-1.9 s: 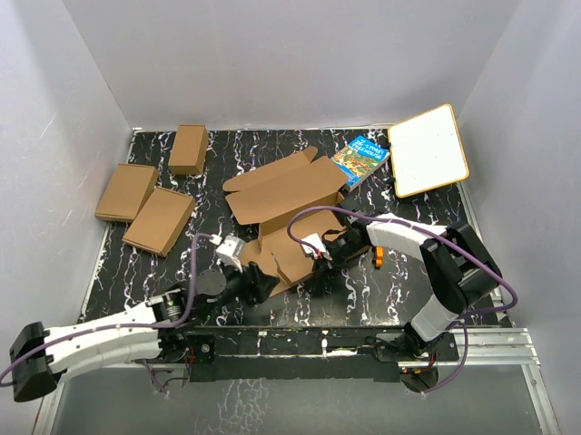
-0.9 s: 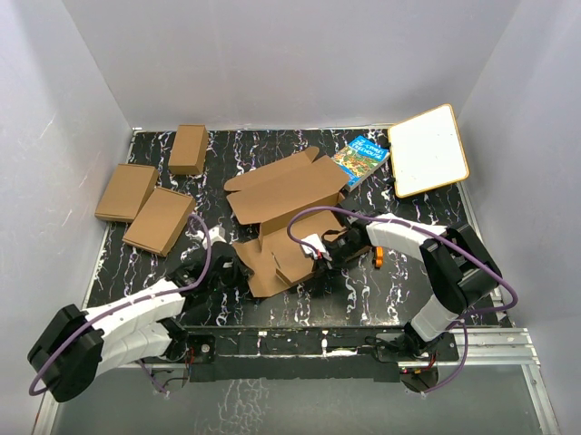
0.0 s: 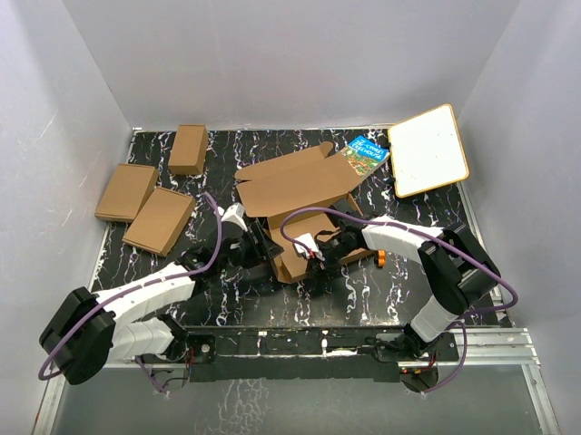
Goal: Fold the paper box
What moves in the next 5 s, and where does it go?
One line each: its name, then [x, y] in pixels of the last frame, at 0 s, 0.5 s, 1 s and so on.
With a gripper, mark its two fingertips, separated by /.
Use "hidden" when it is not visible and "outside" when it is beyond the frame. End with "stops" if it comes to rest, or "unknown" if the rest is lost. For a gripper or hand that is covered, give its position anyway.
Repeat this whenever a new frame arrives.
robot's left gripper: [268, 254]/[282, 248] [267, 255]/[280, 249] [270, 246]/[282, 240] [275, 247]/[278, 245] [272, 250]/[281, 247] [264, 259]/[270, 256] [248, 260]/[260, 254] [235, 269]/[241, 266] [247, 271]/[254, 267] [253, 264]/[260, 260] [255, 262]/[261, 259]
robot's right gripper: [307, 277]/[306, 274] [307, 277]/[305, 274] [307, 277]/[305, 274] [307, 276]/[305, 273] [307, 276]/[305, 273] [307, 276]/[305, 273] [307, 276]/[305, 273] [307, 277]/[305, 273] [303, 271]/[297, 253] [272, 281]/[271, 265] [258, 253]/[266, 246]

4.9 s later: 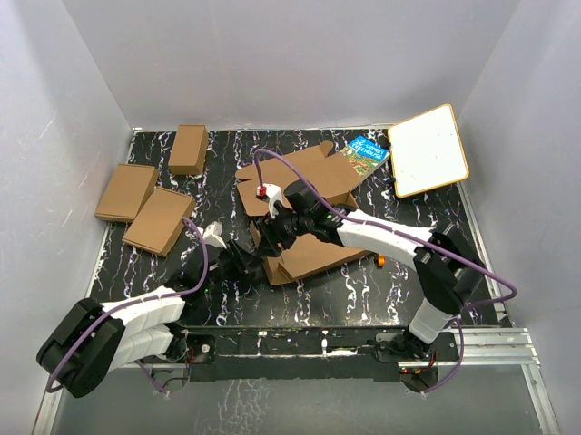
brown cardboard box with hinged lid: [302, 211] [302, 211] [295, 204] [292, 200] [295, 198] [295, 198] [295, 198] [304, 205] [289, 215] stops
robot's left gripper: [255, 262]/[261, 259] [255, 262]/[262, 259] [254, 262]/[265, 257] [257, 263]/[270, 254] [270, 248]/[283, 238] [271, 246]/[286, 235] [277, 243]/[287, 237] [269, 245]/[271, 245] [241, 244]/[244, 244] [234, 237]/[247, 240] [238, 237]/[242, 237]
robot's right gripper: [257, 253]/[265, 244] [260, 251]/[265, 248] [269, 239]/[270, 239] [281, 232]/[282, 232] [288, 228]/[289, 228] [292, 229]/[294, 230] [295, 231]/[298, 232] [299, 218]/[302, 216] [311, 216]/[311, 213] [317, 214]/[318, 211] [319, 213]/[319, 210]

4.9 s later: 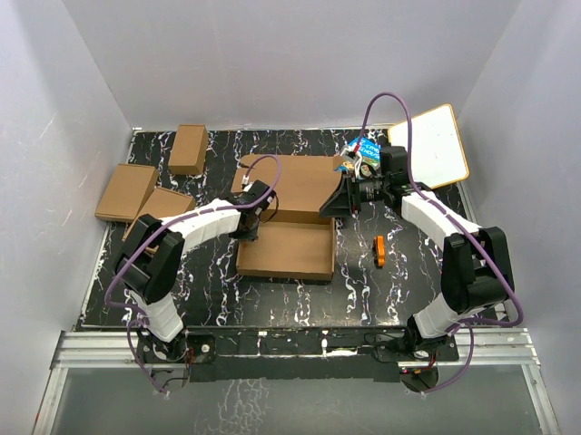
robot's left gripper: [237, 237]/[243, 238] [236, 236]/[243, 237] [235, 226]/[254, 227] [240, 235]/[266, 232] [245, 223]/[269, 222] [231, 197]/[263, 202] [208, 207]/[241, 220] [202, 203]/[236, 215] [199, 201]/[233, 213] stops
robot's right gripper: [319, 213]/[319, 210] [320, 213]/[320, 209] [327, 227]/[329, 214] [352, 235]/[361, 215] [369, 237]/[385, 218] [376, 239]/[394, 222] [380, 245]/[398, 228] [378, 246]/[392, 236] [374, 246]/[383, 241] stops

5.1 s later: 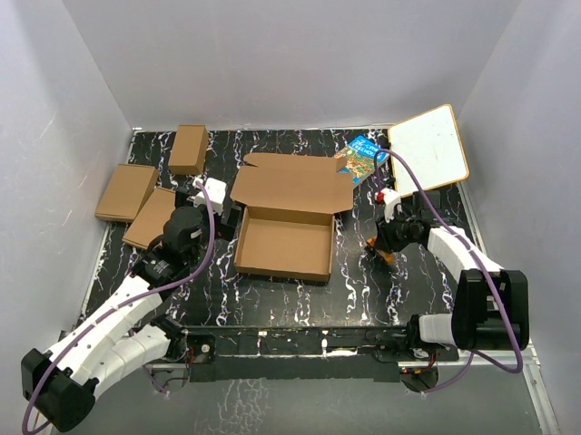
small orange toy truck: [380, 250] [369, 224] [324, 214] [286, 233] [278, 248] [279, 246] [279, 246] [279, 246] [279, 246] [276, 257] [275, 274]
robot's left gripper: [197, 200]/[231, 212] [196, 200]/[231, 212] [196, 200]/[231, 211] [193, 200]/[229, 211] [193, 200]/[229, 212] [193, 201]/[229, 212] [205, 203]/[233, 202] [227, 182]/[240, 168] [242, 181]/[248, 174] [246, 191]/[247, 190] [238, 195]/[239, 195]
robot's right gripper: [375, 245]/[379, 242] [369, 215]/[372, 211] [315, 214]/[317, 210] [281, 233]/[283, 229] [274, 251]/[277, 245] [279, 229]/[285, 216] [327, 219]/[340, 202] [342, 220]/[353, 207] [346, 219]/[357, 207] [353, 212]/[364, 204] [348, 210]/[357, 207]

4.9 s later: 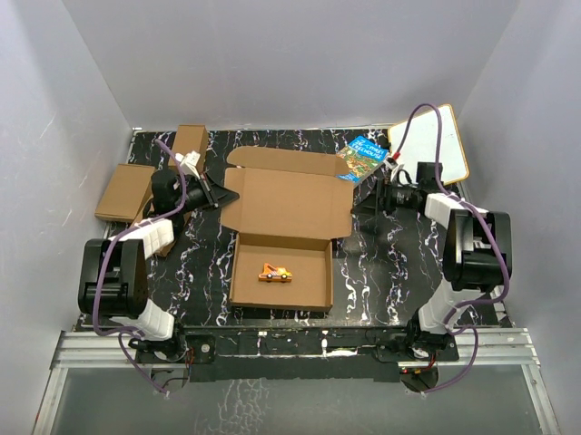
brown cardboard box with hinged lid: [285, 227] [285, 225] [285, 224] [289, 220] [293, 198] [285, 181] [286, 190] [288, 199] [285, 191] [283, 169] [284, 178]
small orange toy truck: [275, 274] [275, 273] [277, 272] [282, 268] [291, 246] [290, 223] [290, 230] [292, 239] [290, 231] [284, 206] [286, 210]
robot's left gripper: [238, 195]/[239, 195] [238, 192]/[239, 192] [234, 187]/[238, 187] [234, 183]/[235, 184] [243, 165]/[244, 165] [239, 157]/[241, 157] [244, 168]/[246, 168] [247, 179]/[248, 179] [241, 170]/[243, 170] [241, 148]/[243, 148] [245, 158]/[247, 158]
robot's right gripper: [350, 210]/[360, 207] [344, 192]/[346, 191] [345, 188]/[346, 187] [348, 187]/[348, 186] [343, 158]/[344, 157] [322, 147]/[324, 146] [328, 154]/[330, 154] [331, 166]/[333, 166] [323, 155]/[325, 154] [321, 136]/[323, 136] [326, 151]/[327, 150]

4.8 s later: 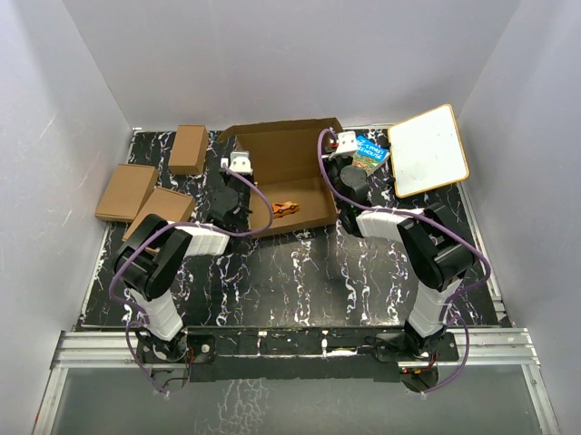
brown cardboard box with hinged lid: [283, 175] [286, 184] [289, 192] [289, 202] [285, 210] [284, 209] [284, 209] [284, 209] [284, 210] [285, 212] [288, 215]
small orange toy truck: [285, 209] [287, 212] [287, 214] [285, 218] [281, 223] [281, 223] [281, 223] [281, 223] [281, 223] [281, 223] hidden
robot's left gripper: [244, 154]/[246, 154] [246, 164]/[248, 165] [249, 172]/[252, 173] [249, 187]/[257, 189] [238, 199]/[258, 207] [236, 226]/[258, 231] [234, 219]/[252, 226] [249, 177]/[268, 183] [240, 168]/[250, 169] [248, 186]/[253, 186] [252, 216]/[256, 216]
robot's right gripper: [324, 146]/[326, 146] [326, 157]/[329, 156] [328, 166]/[331, 165] [328, 177]/[332, 176] [322, 185]/[329, 182] [323, 191]/[338, 182] [349, 209]/[363, 194] [351, 191]/[355, 178] [316, 158]/[317, 157] [308, 170]/[309, 168] [314, 192]/[315, 191]

